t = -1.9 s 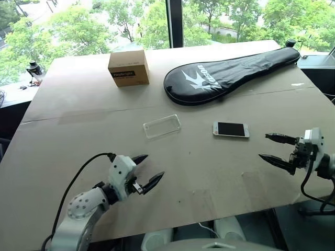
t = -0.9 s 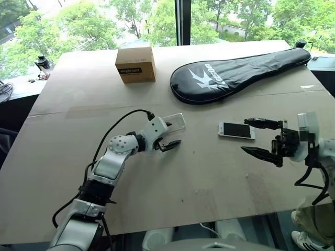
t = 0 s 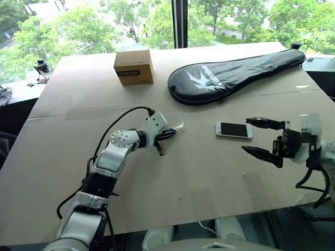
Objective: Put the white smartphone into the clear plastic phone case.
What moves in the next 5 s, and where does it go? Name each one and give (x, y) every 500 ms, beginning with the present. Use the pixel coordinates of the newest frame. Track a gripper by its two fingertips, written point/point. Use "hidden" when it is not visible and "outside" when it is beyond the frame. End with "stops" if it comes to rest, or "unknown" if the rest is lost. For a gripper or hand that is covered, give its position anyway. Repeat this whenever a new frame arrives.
clear plastic phone case: (166, 124) (167, 126) (164, 125) (175, 141) (190, 154) (190, 154) (190, 154) (188, 154) stops
white smartphone: (234, 130) (235, 130) (231, 129) (233, 130) (234, 130) (235, 130) (234, 129) (232, 129) (231, 129) (230, 129) (223, 135)
left gripper: (174, 130)/(176, 132) (170, 120)/(177, 135) (170, 126)/(173, 131) (182, 144)/(184, 146) (198, 151)/(201, 166) (186, 128)/(195, 151) (183, 132)/(192, 157) (180, 133)/(189, 158) (176, 129)/(187, 152) (177, 130)/(186, 146) (179, 130)/(183, 137)
right gripper: (245, 120)/(241, 146) (245, 119)/(239, 144) (245, 119)/(238, 144) (247, 124)/(242, 150) (253, 131)/(250, 156) (245, 120)/(241, 140) (243, 121)/(241, 140) (240, 121)/(238, 140) (239, 123)/(236, 140) (239, 124)/(237, 139) (230, 127)/(231, 145)

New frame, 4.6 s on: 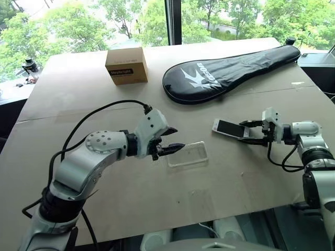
white smartphone: (230, 129) (221, 137) (217, 144) (216, 145) (199, 148) (137, 160) (123, 170) (111, 178) (110, 179) (114, 177) (115, 176)
left gripper: (178, 130)/(185, 145) (179, 130)/(182, 135) (183, 132)/(184, 134) (189, 141)/(190, 143) (189, 141)/(191, 143) (189, 135)/(190, 137) (179, 134)/(179, 136) (164, 134)/(165, 135) (135, 142)/(154, 155) (117, 155)/(139, 166) (110, 165)/(129, 173)
right gripper: (239, 123)/(237, 139) (227, 128)/(230, 147) (222, 132)/(228, 152) (220, 132)/(227, 152) (208, 134)/(213, 153) (168, 129)/(171, 149) (190, 123)/(191, 141) (212, 115)/(210, 131) (243, 119)/(239, 137) (232, 117)/(231, 140) (228, 117)/(226, 143)

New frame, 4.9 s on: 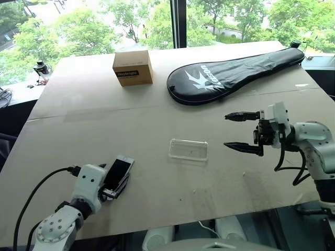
white smartphone: (116, 176) (114, 177) (113, 179) (112, 181) (113, 181) (117, 180) (127, 165) (153, 145) (192, 146) (204, 147) (204, 148)
left gripper: (106, 164)/(130, 174) (125, 169)/(127, 170) (102, 162)/(119, 164) (93, 164)/(117, 166) (109, 168)/(130, 176) (113, 168)/(131, 175) (126, 154)/(141, 164) (156, 134)/(165, 151) (198, 136)/(202, 156) (212, 137)/(213, 157) (210, 132)/(211, 154)
right gripper: (225, 117)/(224, 144) (240, 118)/(234, 139) (242, 118)/(235, 139) (243, 120)/(237, 141) (241, 121)/(236, 143) (234, 128)/(236, 155) (230, 132)/(236, 163) (230, 135)/(236, 167) (242, 137)/(243, 166) (245, 135)/(244, 164) (245, 133)/(243, 162)

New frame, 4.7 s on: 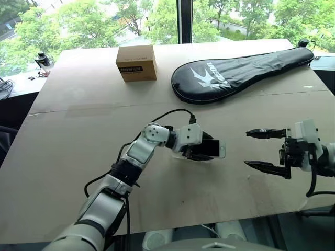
clear plastic phone case: (192, 151) (191, 151) (189, 151) (189, 151) (191, 151) (193, 151) (193, 151) (193, 151) (196, 152) (200, 151) (196, 148)
white smartphone: (205, 148) (204, 149) (203, 149) (202, 150) (203, 150) (205, 151) (205, 151) (206, 151) (208, 152) (207, 151) (197, 147)
left gripper: (213, 138)/(214, 158) (207, 128)/(210, 150) (201, 118)/(206, 142) (189, 114)/(196, 138) (157, 131)/(166, 151) (166, 138)/(172, 153) (167, 142)/(171, 151) (169, 146)/(170, 149) (175, 147)/(176, 149) (180, 145)/(180, 147) (179, 141)/(180, 143)
right gripper: (246, 133)/(244, 162) (245, 133)/(243, 162) (243, 133)/(242, 161) (240, 133)/(238, 160) (222, 134)/(220, 154) (195, 144)/(195, 146) (193, 146)/(194, 148) (192, 148)/(193, 150) (229, 140)/(229, 142) (227, 149)/(227, 152) (215, 147)/(215, 149)

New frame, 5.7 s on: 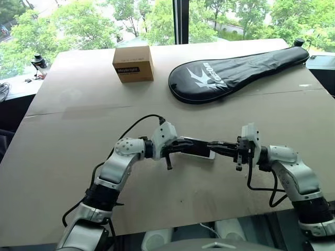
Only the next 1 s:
left gripper: (193, 142)/(194, 144) (188, 148)/(189, 150) (176, 135)/(181, 148)
right gripper: (207, 144)/(207, 146) (208, 151)/(208, 153) (223, 138)/(220, 152)

